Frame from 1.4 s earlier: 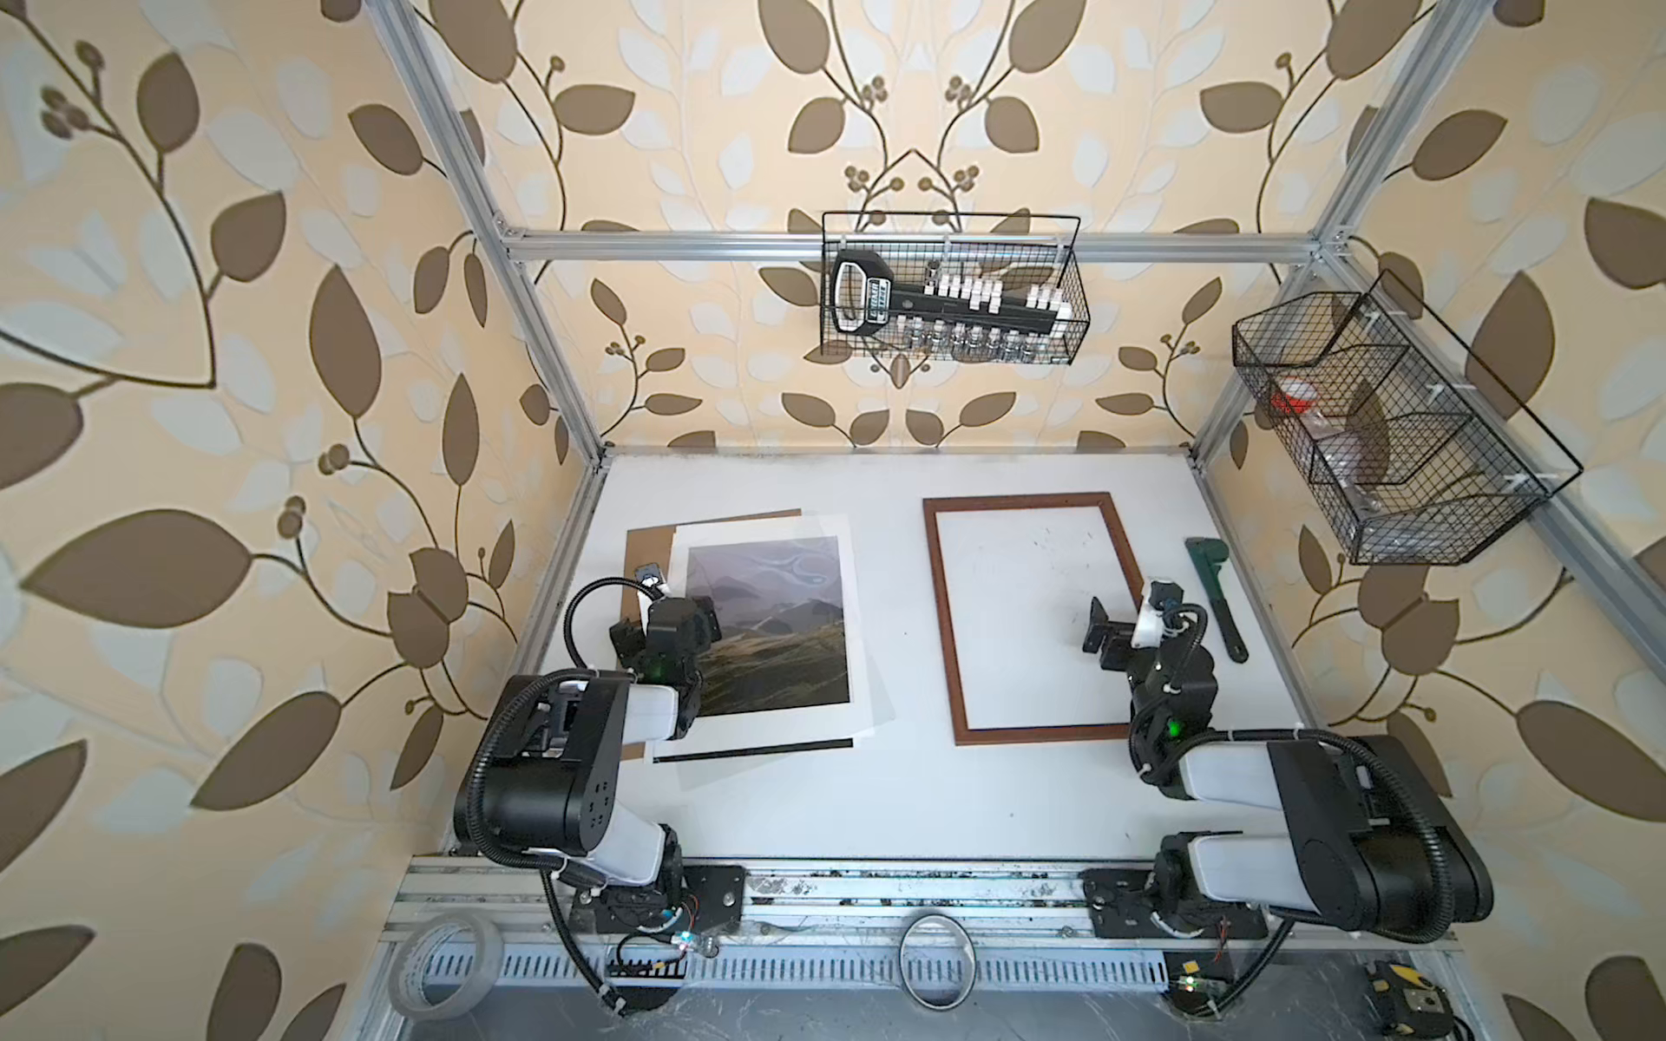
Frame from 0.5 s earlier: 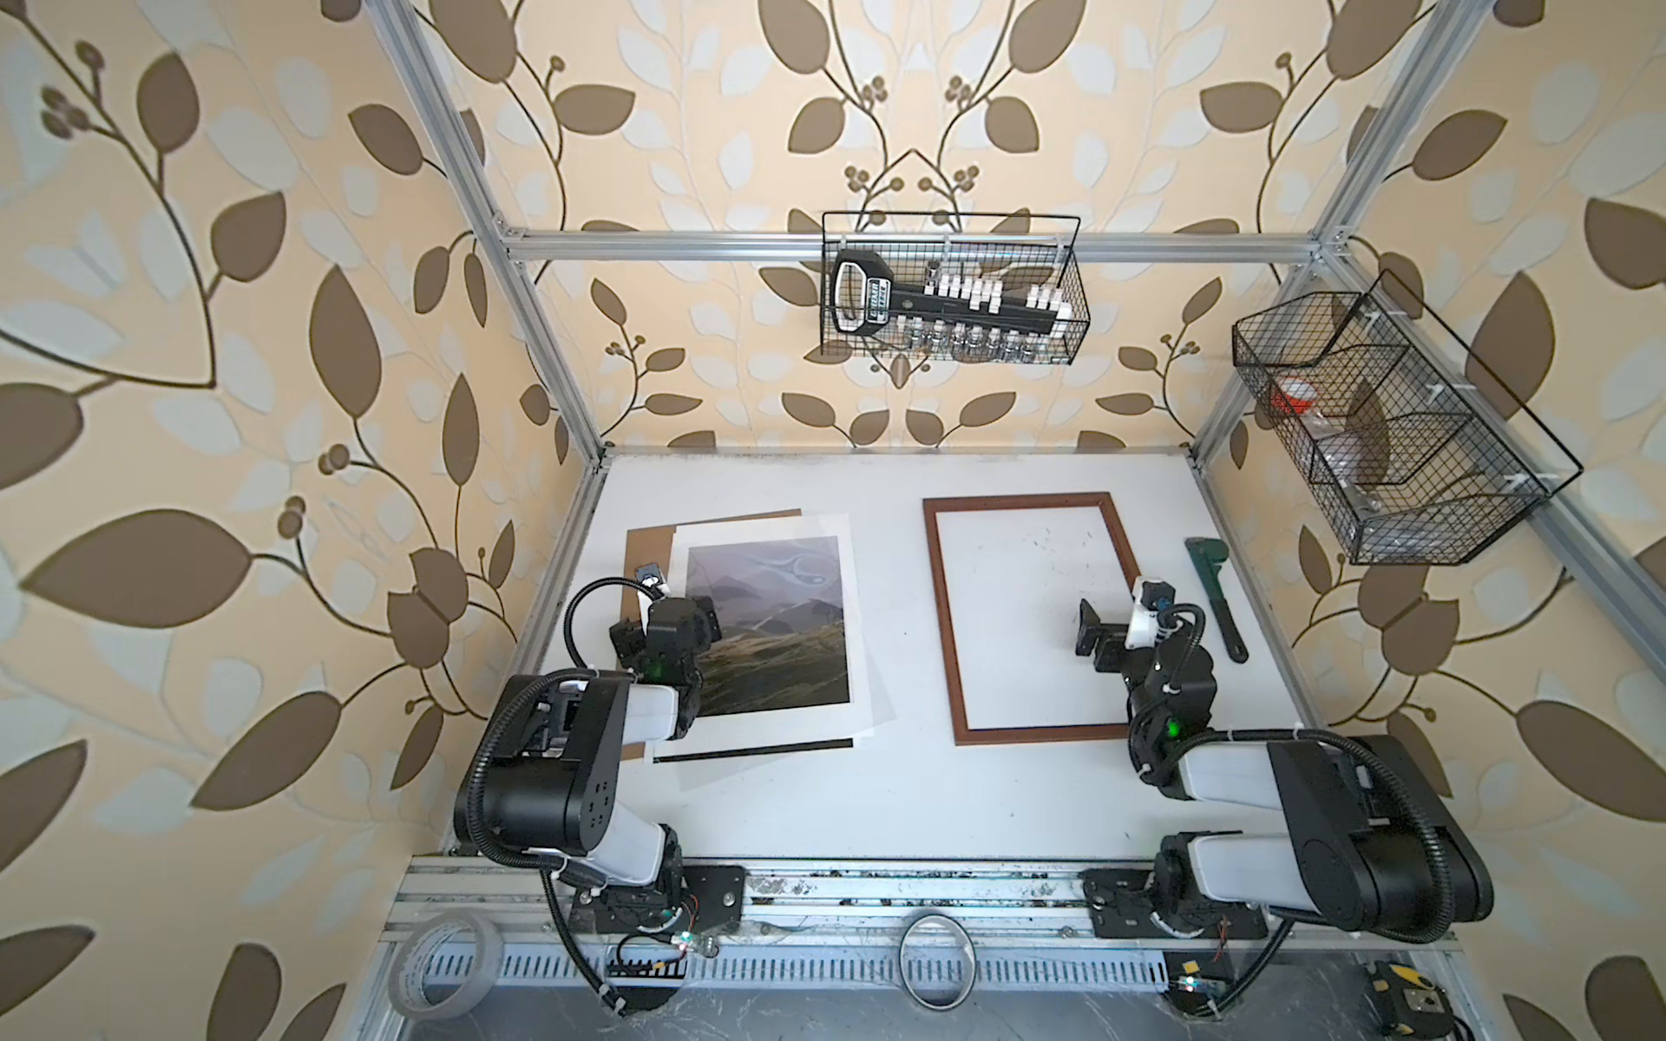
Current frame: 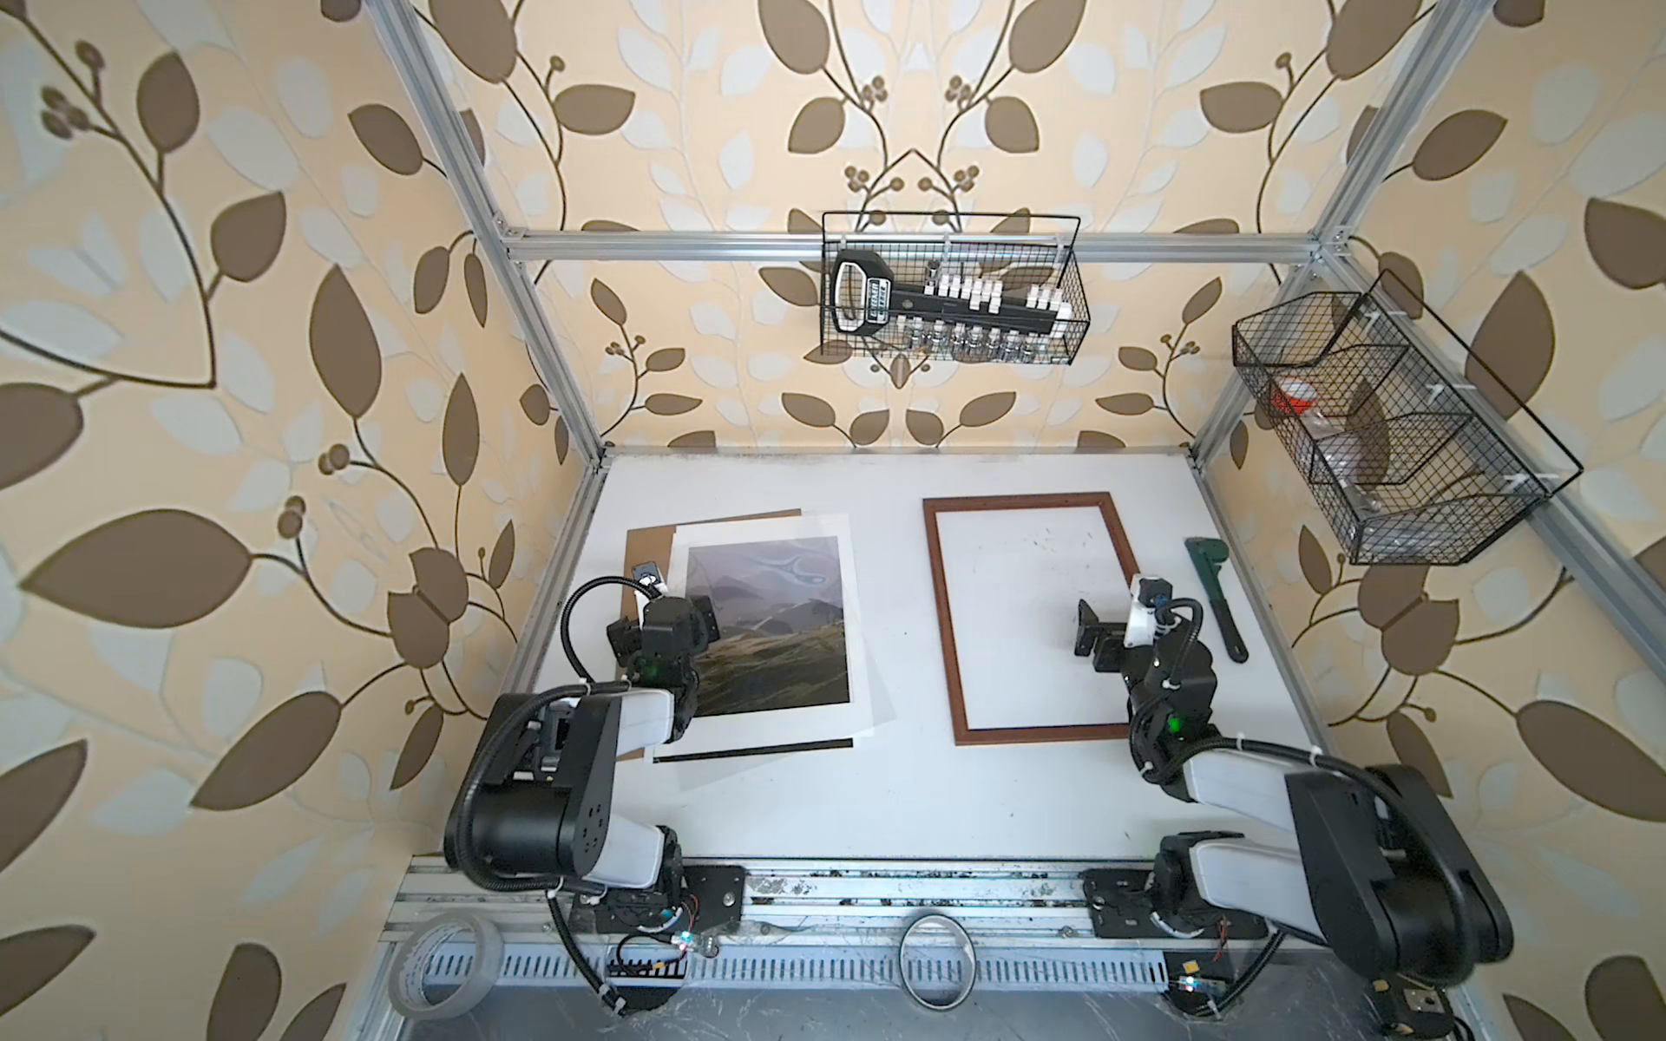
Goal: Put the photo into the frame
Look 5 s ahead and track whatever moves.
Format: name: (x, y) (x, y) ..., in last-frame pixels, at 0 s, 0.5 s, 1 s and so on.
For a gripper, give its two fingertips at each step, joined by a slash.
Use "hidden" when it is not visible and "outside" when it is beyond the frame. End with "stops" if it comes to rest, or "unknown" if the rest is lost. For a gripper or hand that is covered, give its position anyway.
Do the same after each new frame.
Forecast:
clear plastic sheet: (786, 619) (786, 619) (786, 619) (786, 619) (786, 619) (781, 619) (778, 617) (776, 601) (781, 575) (872, 497) (1106, 468)
left gripper: (617, 627)/(705, 601) (669, 643)/(734, 620) (721, 660)/(762, 638) (752, 682)/(778, 661) (747, 697)/(771, 680) (745, 703)/(768, 687) (745, 703)/(768, 687) (745, 703)/(768, 687) (737, 678)/(763, 659) (724, 625)/(750, 604) (815, 648)/(851, 638)
right gripper: (1080, 604)/(1151, 588) (1001, 622)/(1048, 602) (922, 641)/(945, 616) (849, 664)/(859, 632) (845, 667)/(853, 636) (841, 666)/(851, 643) (830, 658)/(836, 648) (802, 638)/(804, 632) (811, 620)/(813, 613) (898, 549)/(901, 541) (1117, 557)/(1117, 541)

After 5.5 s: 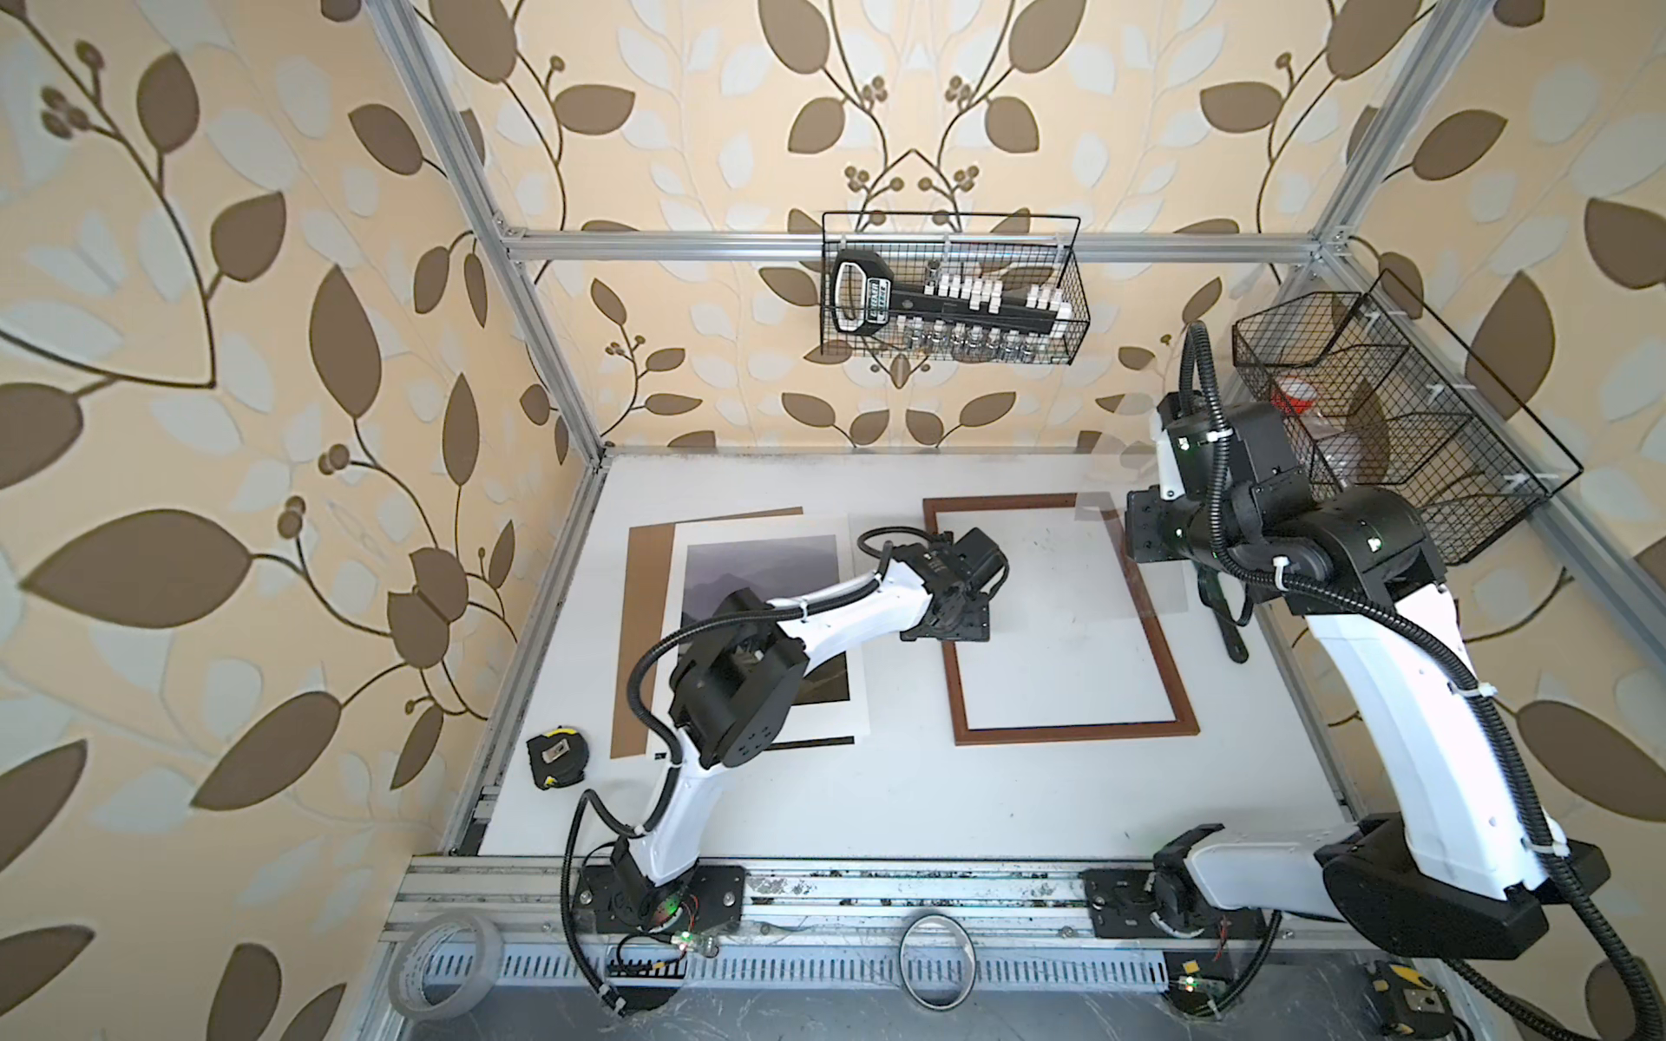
brown wooden picture frame: (1046, 612) (1047, 612) (1050, 616) (1045, 623) (1044, 625) (1044, 625) (1002, 623) (933, 627) (901, 630) stops
clear plastic sheet: (1130, 458) (1115, 453) (1114, 453) (1099, 455) (1090, 455) (1101, 460) (1097, 462) (1048, 473) (952, 449) (908, 472) (908, 542)
left gripper: (953, 640)/(984, 640) (954, 654)/(988, 654) (948, 654)/(981, 654) (895, 642)/(927, 642) (914, 661)/(945, 661) (940, 675)/(971, 675) (902, 668)/(933, 668) (838, 682)/(869, 682) (775, 668)/(806, 662) (760, 650)/(789, 637) (773, 648)/(798, 633)
right gripper: (1130, 552)/(1130, 536) (1118, 555)/(1118, 540) (1120, 560)/(1120, 544) (1109, 560)/(1109, 544) (1096, 553)/(1096, 538) (1104, 556)/(1104, 540) (1098, 543)/(1098, 529) (1043, 531)/(1043, 520) (949, 503)/(949, 494) (921, 522)/(921, 515) (941, 580)/(943, 574)

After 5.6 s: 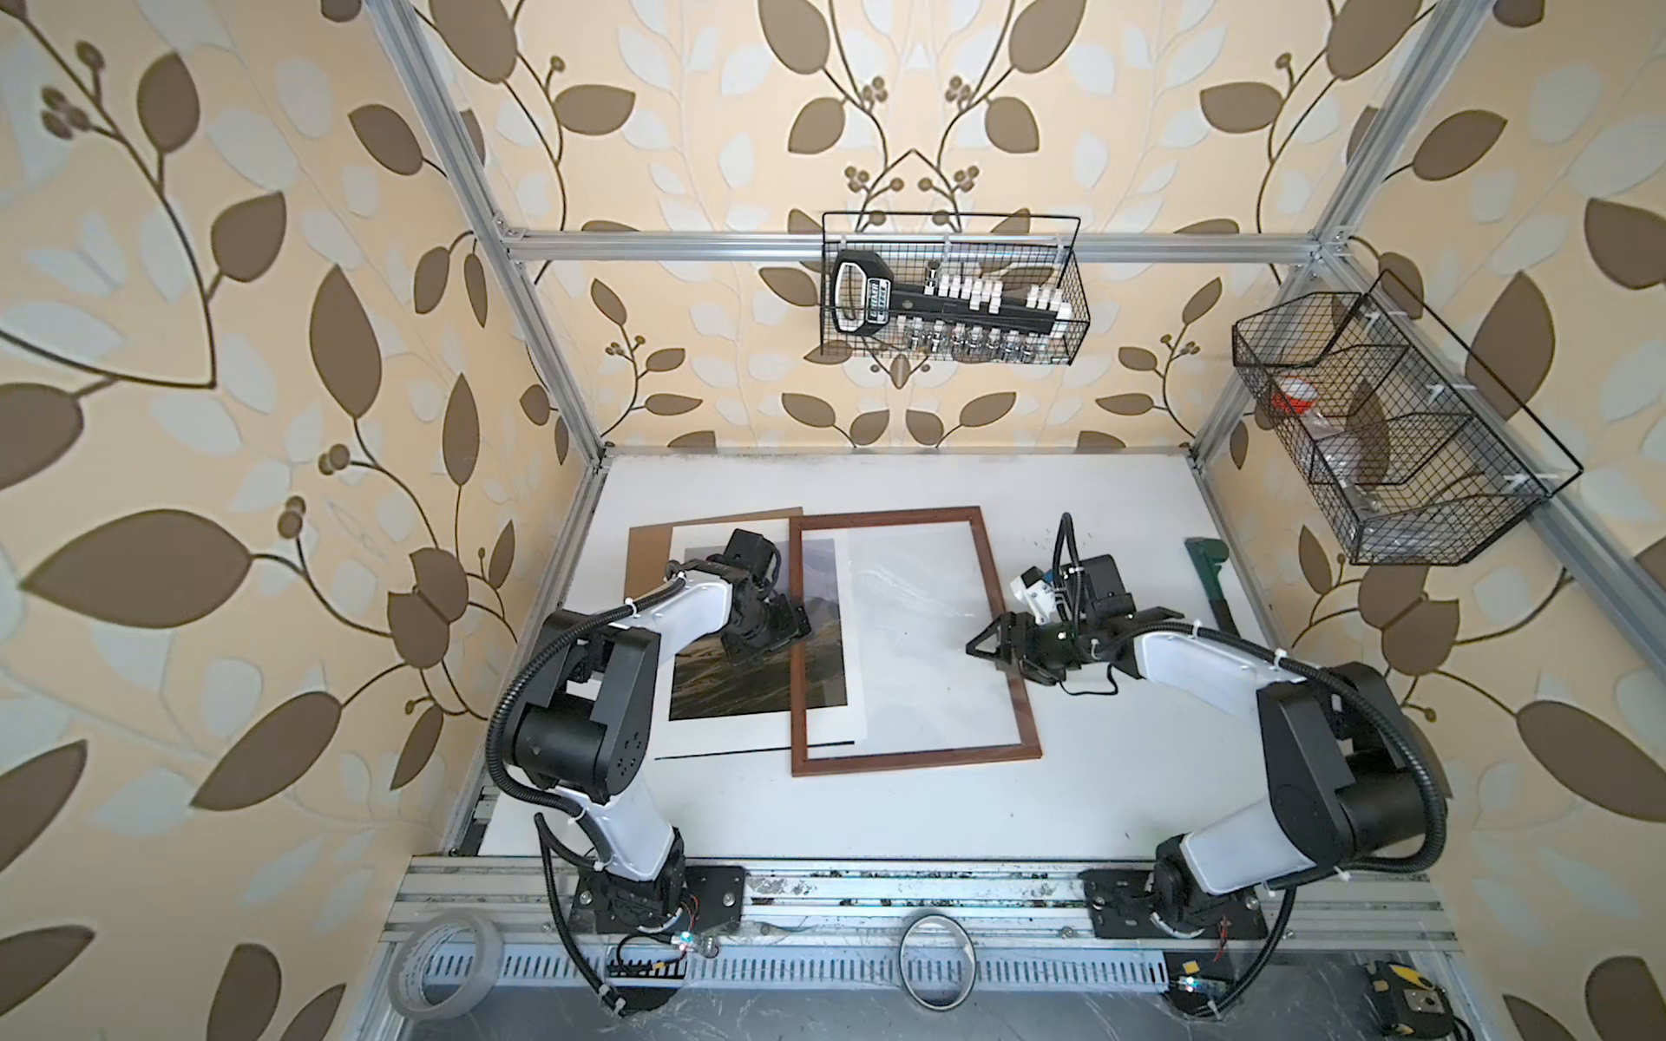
clear plastic sheet: (908, 627) (903, 621) (897, 614) (890, 607) (875, 599) (860, 591) (859, 594) (867, 605) (876, 615) stops
left gripper: (789, 645)/(810, 627) (778, 628)/(797, 609) (766, 610)/(784, 590) (754, 594)/(770, 573) (738, 584)/(755, 562) (722, 574)/(740, 551) (720, 574)/(739, 552) (726, 582)/(746, 560) (733, 589)/(753, 568) stops
right gripper: (966, 651)/(968, 645) (957, 636)/(960, 631) (949, 621)/(952, 616) (938, 606)/(941, 601) (919, 590)/(922, 585) (900, 574)/(903, 569) (900, 579)/(902, 574) (911, 599)/(913, 593) (922, 618)/(925, 613) stops

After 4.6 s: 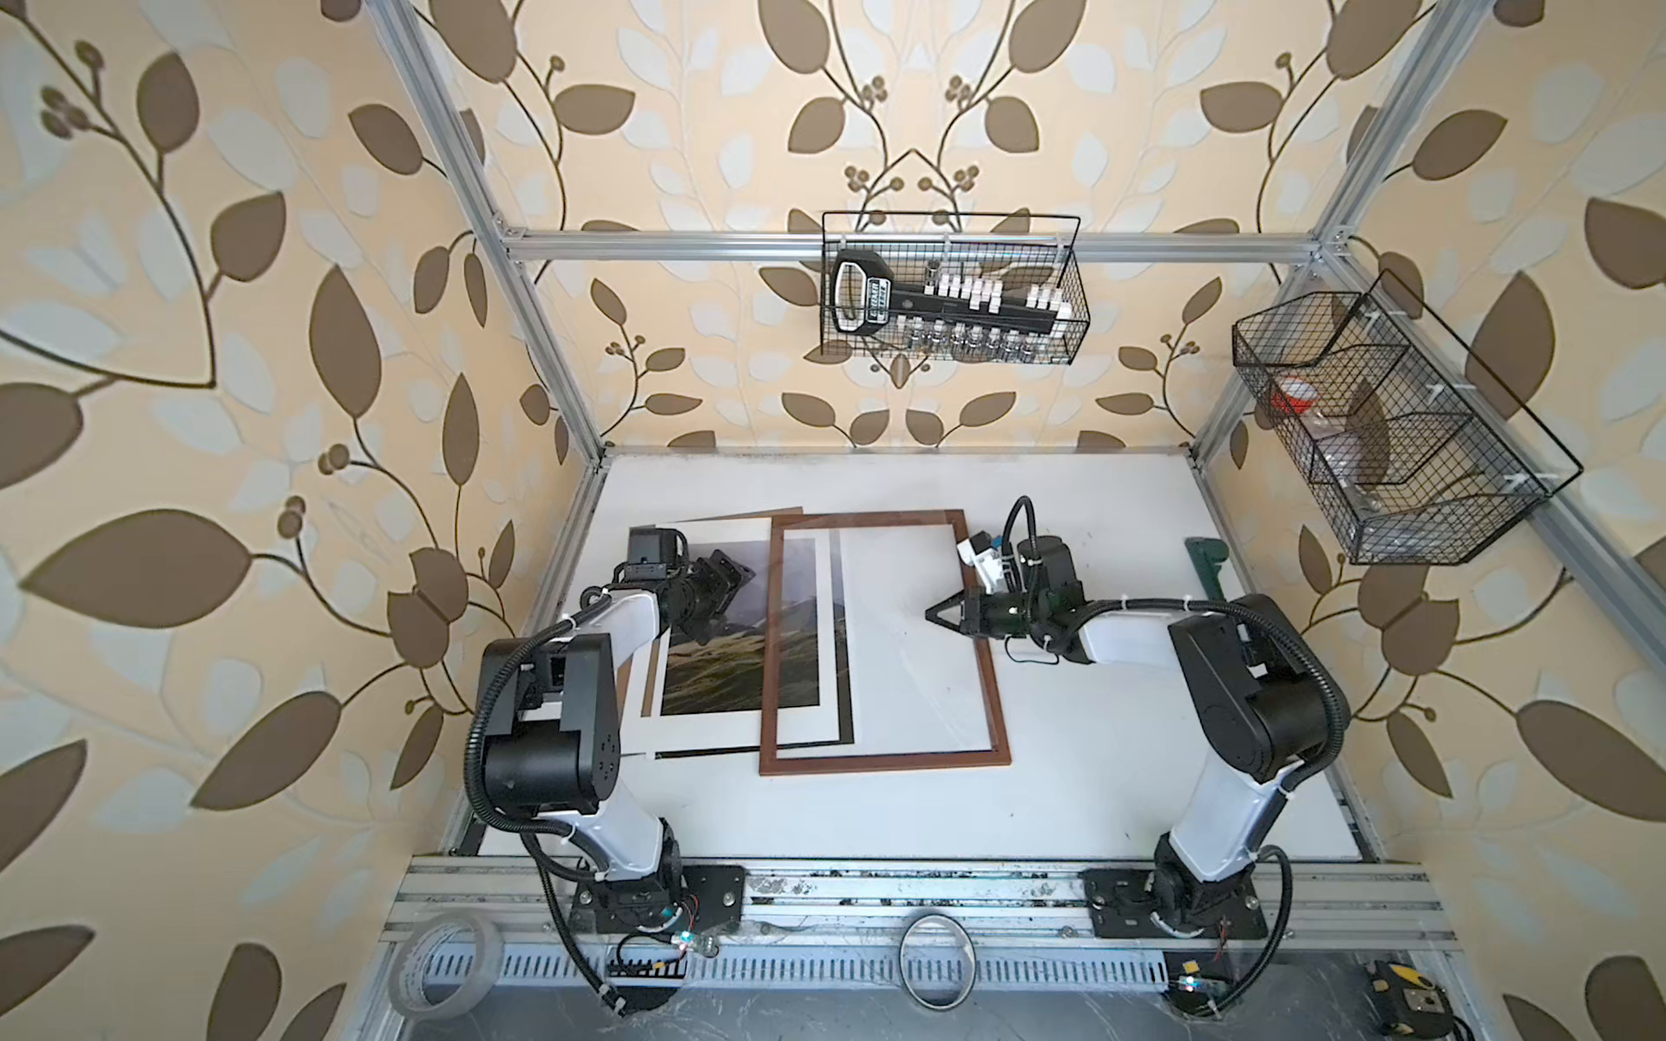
left gripper: (734, 591)/(755, 570) (742, 599)/(760, 578) (747, 599)/(765, 578) (753, 599)/(769, 578) (757, 598)/(773, 577) (761, 596)/(779, 575) (763, 596)/(781, 575) (763, 596)/(781, 576) (756, 594)/(772, 576) (760, 604)/(776, 588) (774, 576)/(795, 559)
right gripper: (924, 617)/(927, 612) (929, 609)/(929, 604) (924, 604)/(927, 599) (926, 610)/(929, 605) (926, 611)/(928, 606) (923, 612)/(923, 606) (918, 623)/(922, 615) (928, 624)/(937, 605) (949, 619)/(962, 590) (953, 614)/(960, 579) (940, 583)/(943, 548)

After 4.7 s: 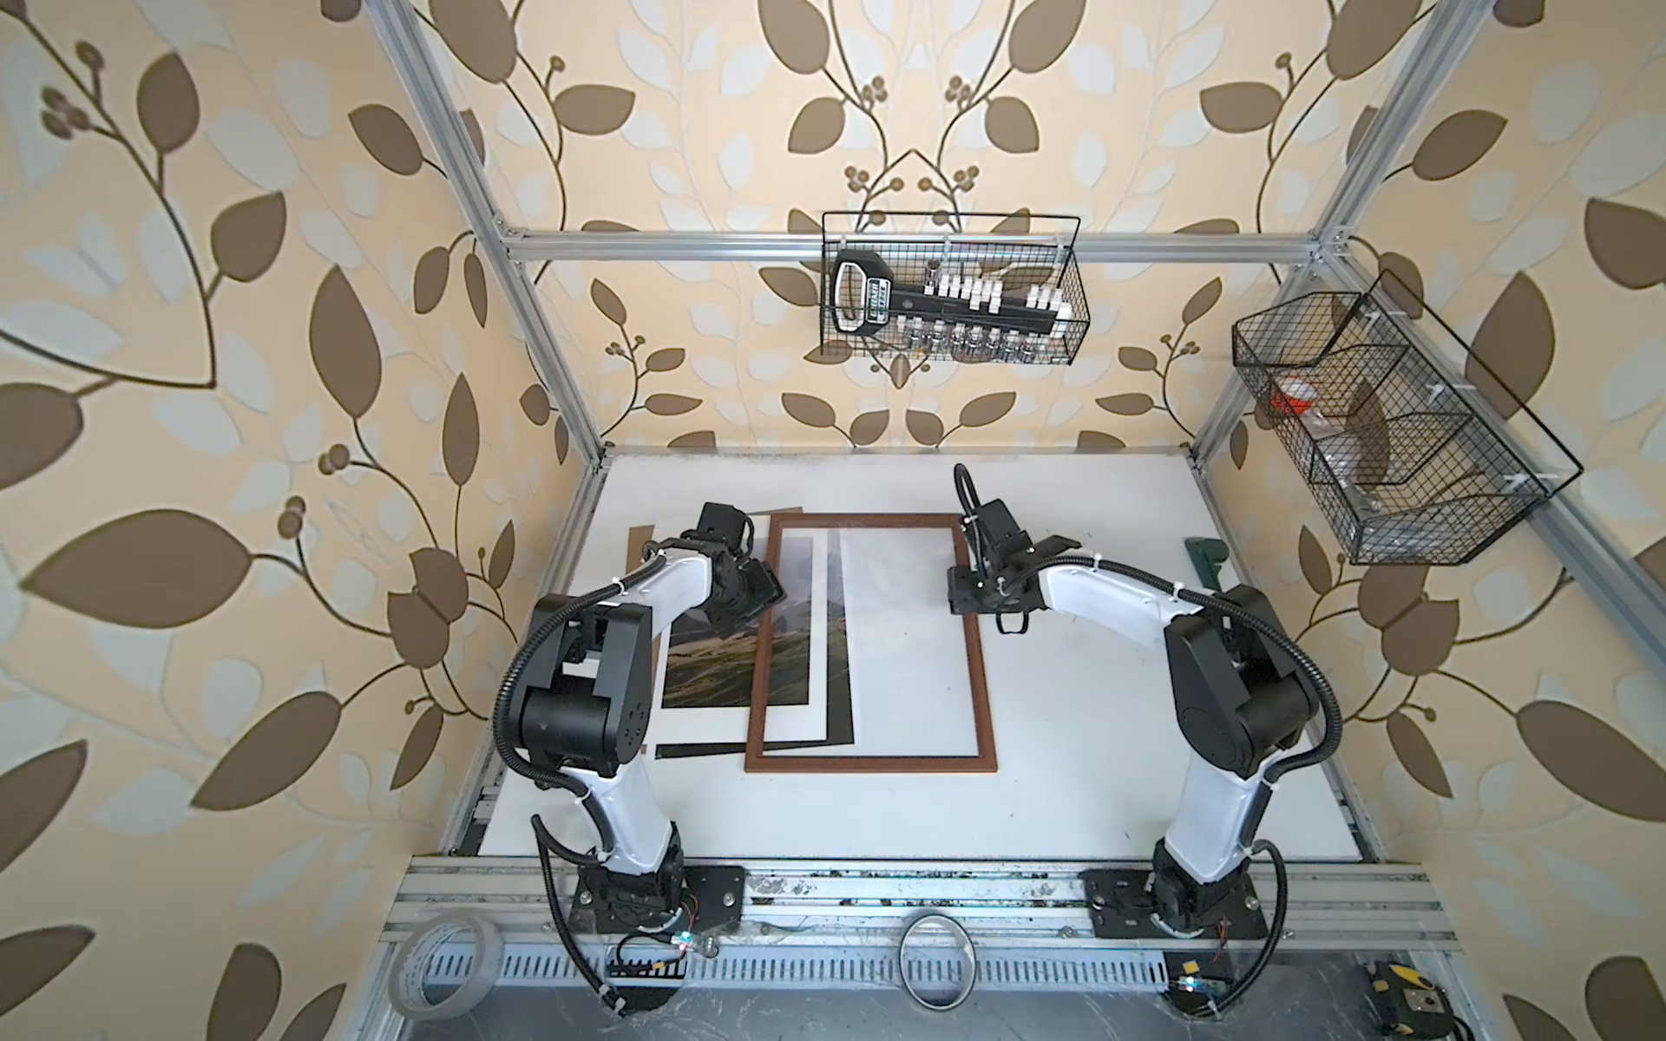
brown wooden picture frame: (867, 640) (867, 640) (867, 640) (867, 640) (867, 640) (867, 640) (886, 640) (937, 642) (986, 643) stops
clear plastic sheet: (872, 632) (872, 632) (872, 632) (872, 632) (872, 632) (872, 632) (888, 636) (937, 639) (986, 640) stops
white mat border: (726, 627) (726, 627) (726, 627) (726, 627) (726, 627) (726, 627) (735, 624) (762, 615) (789, 610) stops
left gripper: (765, 612)/(784, 596) (780, 552)/(802, 534) (816, 540)/(838, 524) (830, 545)/(851, 531) (819, 535)/(843, 522) (789, 558)/(812, 545) (797, 599)/(818, 586) (851, 605)/(872, 593) (898, 602)/(919, 592) (847, 639)/(869, 625) (786, 684)/(809, 666)
right gripper: (950, 612)/(953, 575) (934, 564)/(936, 530) (958, 572)/(961, 540) (959, 576)/(963, 548) (957, 573)/(963, 545) (964, 587)/(970, 557) (968, 606)/(975, 578) (1006, 608)/(1016, 582) (1048, 611)/(1058, 583) (977, 640)/(980, 610) (883, 689)/(878, 658)

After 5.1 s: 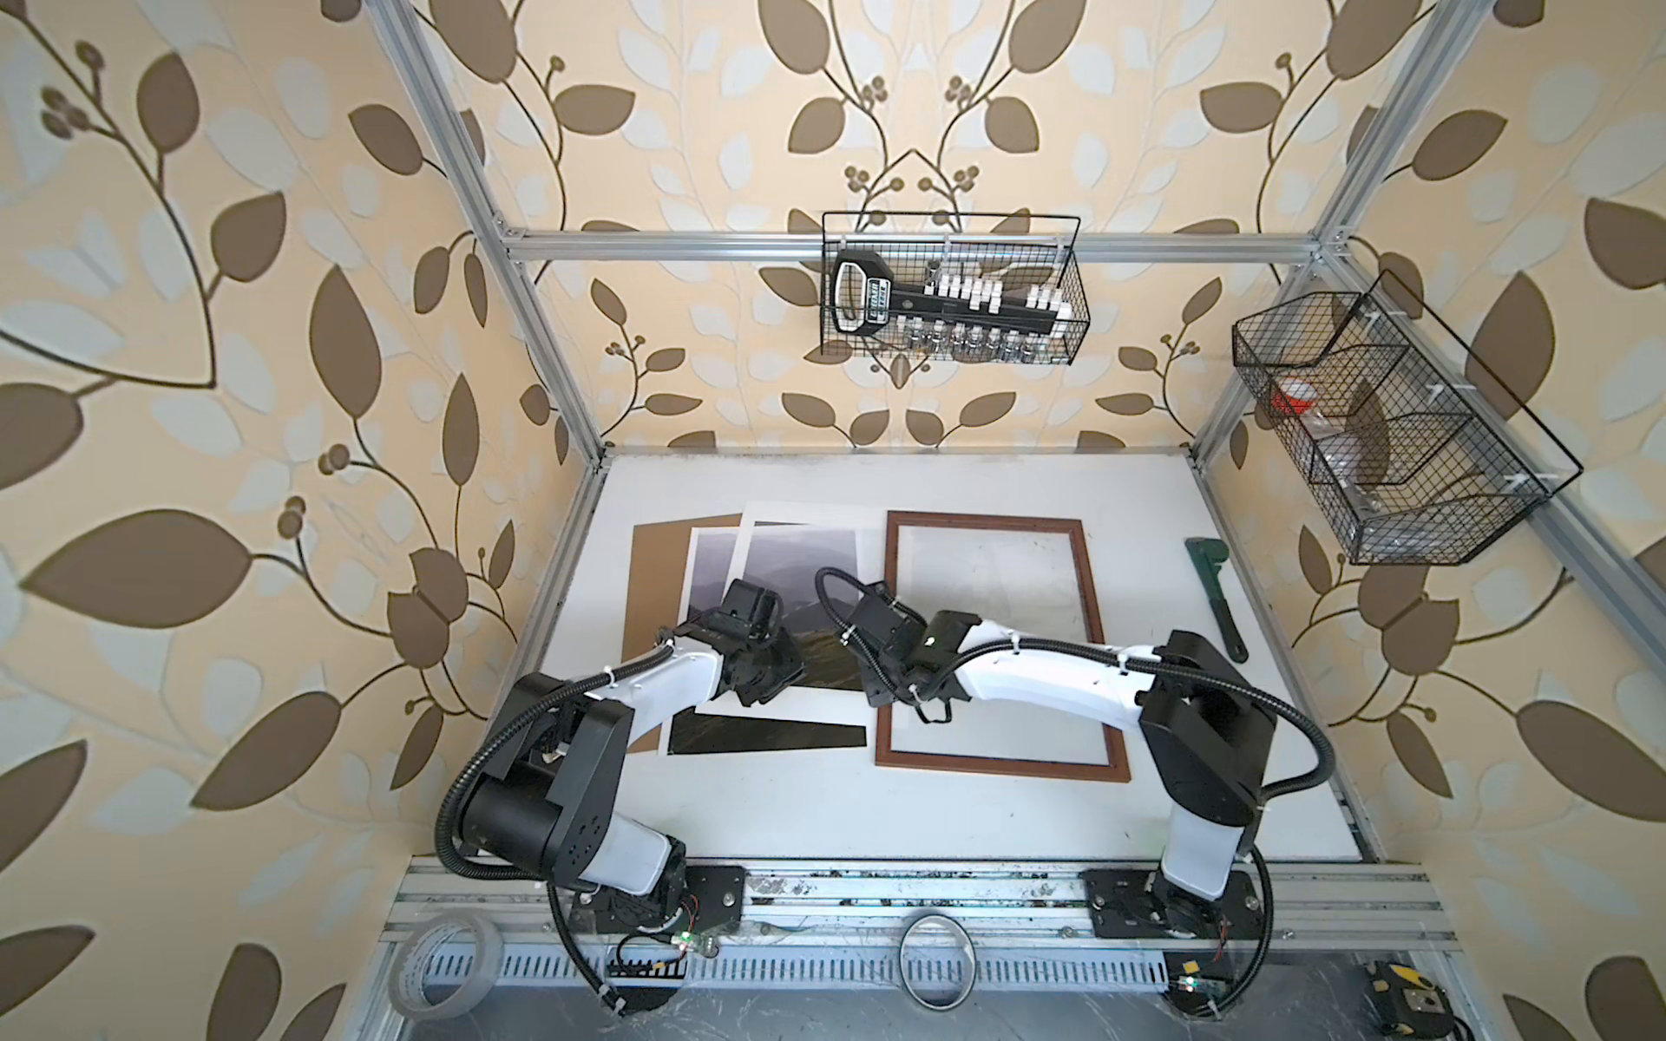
brown wooden picture frame: (994, 643) (991, 626) (988, 609) (1012, 604) (1033, 606) stops
clear plastic sheet: (994, 640) (991, 624) (988, 609) (1012, 604) (1033, 606) stops
left gripper: (784, 690)/(807, 671) (780, 691)/(804, 672) (777, 692)/(801, 674) (770, 692)/(794, 674) (742, 708)/(768, 690) (776, 681)/(799, 666) (798, 674)/(821, 659) (818, 672)/(842, 658) (846, 669)/(869, 657) (875, 666)/(898, 655) (807, 682)/(830, 666)
right gripper: (872, 703)/(867, 671) (879, 701)/(874, 669) (887, 698)/(882, 667) (908, 692)/(904, 659) (920, 682)/(917, 649) (861, 679)/(870, 648) (852, 653)/(862, 626) (858, 643)/(866, 626) (879, 644)/(887, 633) (907, 659)/(915, 647) (880, 695)/(893, 674)

